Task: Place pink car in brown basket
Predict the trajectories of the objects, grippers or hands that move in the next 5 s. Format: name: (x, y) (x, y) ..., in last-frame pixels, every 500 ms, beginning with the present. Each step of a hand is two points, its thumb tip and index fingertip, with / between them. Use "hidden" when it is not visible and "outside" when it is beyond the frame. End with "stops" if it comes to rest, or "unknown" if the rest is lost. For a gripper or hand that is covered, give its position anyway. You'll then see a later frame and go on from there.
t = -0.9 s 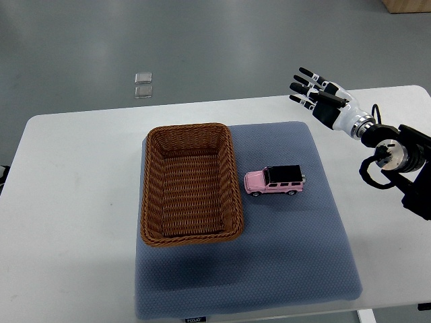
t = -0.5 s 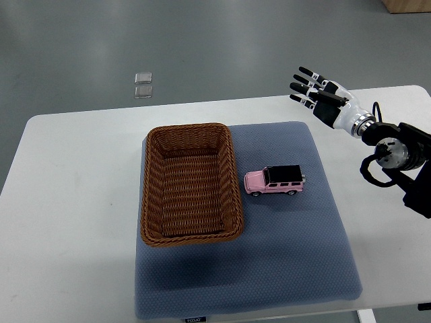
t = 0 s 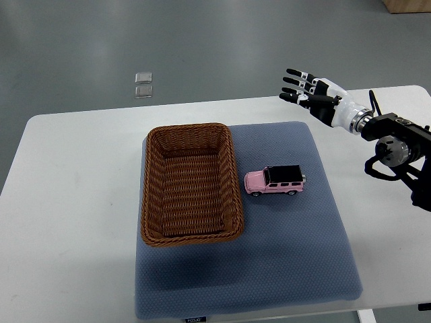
pink toy car with black roof: (274, 180) (274, 180) (274, 180) (274, 180) (274, 180) (276, 180) (268, 157) (241, 142) (197, 161) (186, 173) (189, 174)
white and black robot hand: (281, 96)/(288, 71) (274, 145)/(259, 103) (289, 174)/(261, 135) (289, 188)/(262, 151) (283, 194)/(261, 166) (283, 192)/(263, 167) (277, 168)/(256, 143) (253, 152)/(230, 127) (207, 170)/(184, 146) (195, 176)/(171, 145) (217, 122)/(213, 91)

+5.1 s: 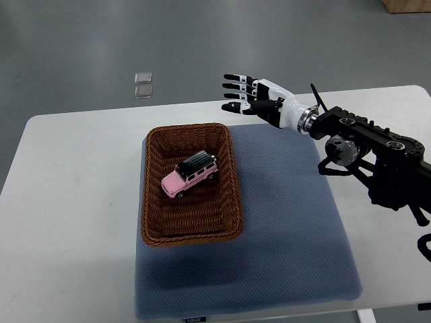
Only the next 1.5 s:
white and black robot hand: (223, 107)/(224, 77) (271, 81)/(278, 73) (290, 83)/(297, 78) (299, 80)/(306, 74)

